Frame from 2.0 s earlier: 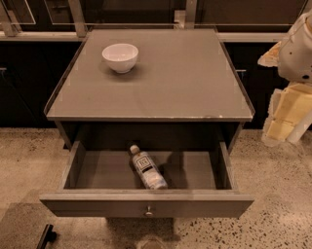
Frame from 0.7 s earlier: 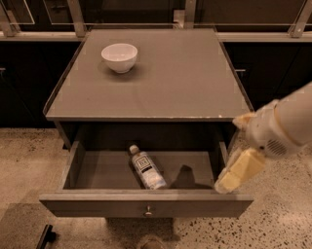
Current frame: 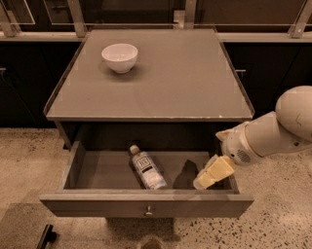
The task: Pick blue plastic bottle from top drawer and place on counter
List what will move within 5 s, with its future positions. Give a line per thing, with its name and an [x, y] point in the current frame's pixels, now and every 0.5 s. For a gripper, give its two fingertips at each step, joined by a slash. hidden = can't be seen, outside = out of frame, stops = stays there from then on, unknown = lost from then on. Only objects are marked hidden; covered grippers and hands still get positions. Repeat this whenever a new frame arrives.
robot gripper with yellow fingers: [196, 185]/[216, 135] [189, 183]/[215, 137] [174, 175]/[208, 135] [157, 167]/[193, 131] [155, 168]/[191, 133] [141, 172]/[177, 137] [129, 178]/[163, 140] [130, 177]/[165, 140] [129, 178]/[166, 141] [127, 179]/[164, 142] [125, 181]/[161, 144]

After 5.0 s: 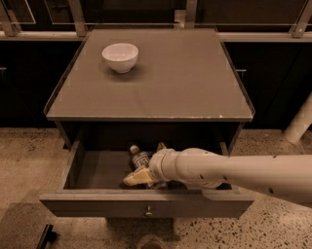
clear plastic bottle with blue label: [149, 170] [148, 169] [150, 166] [149, 166] [152, 164] [144, 164] [156, 164] [171, 166] [176, 158] [175, 147] [175, 135]
gray wooden drawer: [148, 173] [148, 173] [148, 172] [148, 172] [148, 172] [148, 172] [148, 172] [147, 178] stops
robot gripper with yellow fingers: [125, 181]/[161, 144] [126, 181]/[157, 146] [131, 173]/[151, 151] [134, 169]/[150, 151] [138, 165]/[153, 149] [132, 166]/[145, 148] [145, 168]/[155, 148] [160, 169]/[170, 148] [164, 163]/[174, 139] [162, 152]/[173, 125] [160, 141]/[173, 111]

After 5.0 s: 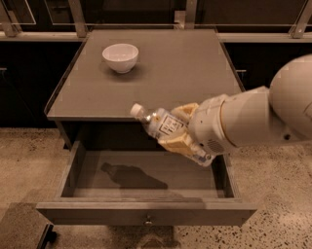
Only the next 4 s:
clear plastic bottle with blue label: [175, 135] [175, 130] [175, 124] [177, 100] [176, 85] [179, 82] [180, 82] [179, 86] [178, 95]
robot gripper with yellow fingers: [160, 141]/[173, 111] [161, 136]/[173, 107] [162, 131]/[173, 103] [165, 106]/[174, 81] [165, 89]/[173, 67] [168, 86]/[175, 65] [170, 85]/[177, 65] [168, 88]/[175, 67] [167, 95]/[173, 72]

